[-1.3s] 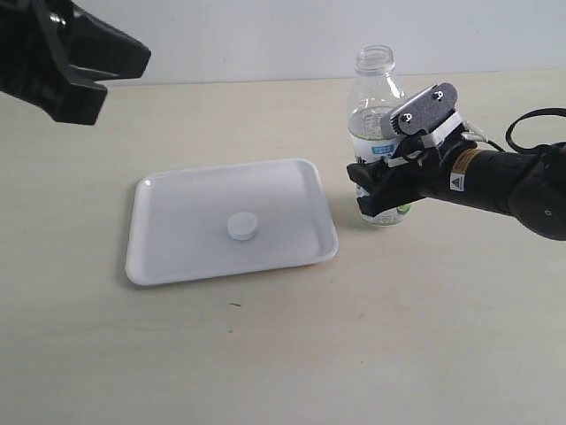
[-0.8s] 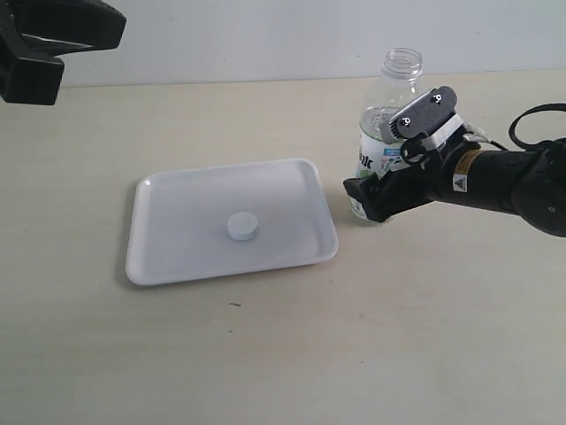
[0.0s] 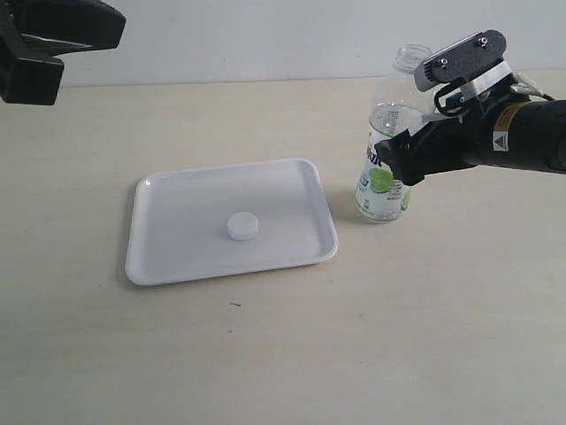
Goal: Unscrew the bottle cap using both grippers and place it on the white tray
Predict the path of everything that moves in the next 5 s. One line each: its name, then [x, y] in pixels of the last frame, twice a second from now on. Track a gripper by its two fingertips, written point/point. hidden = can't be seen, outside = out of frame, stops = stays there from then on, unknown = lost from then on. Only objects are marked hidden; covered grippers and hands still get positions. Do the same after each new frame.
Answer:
robot's left gripper: [106, 15]/[106, 16] [106, 17]/[106, 18] [119, 82]/[120, 83] [35, 128]/[35, 129] [13, 131]/[13, 131] outside outside outside outside stops
robot's right gripper: [379, 149]/[440, 117] [394, 169]/[458, 136] [444, 148]/[528, 121] [551, 86]/outside outside outside outside outside outside outside outside

